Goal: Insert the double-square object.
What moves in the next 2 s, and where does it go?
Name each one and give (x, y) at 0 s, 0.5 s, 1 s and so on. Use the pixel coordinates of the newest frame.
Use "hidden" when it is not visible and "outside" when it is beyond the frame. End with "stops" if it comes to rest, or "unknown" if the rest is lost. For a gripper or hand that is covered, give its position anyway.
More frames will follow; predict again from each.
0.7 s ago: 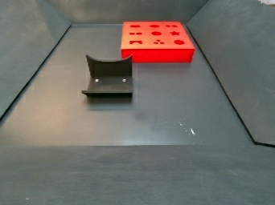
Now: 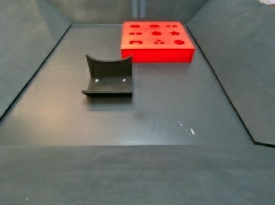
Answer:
blue-grey double-square peg: (139, 2) (137, 8) (135, 13) (136, 14) (136, 18)

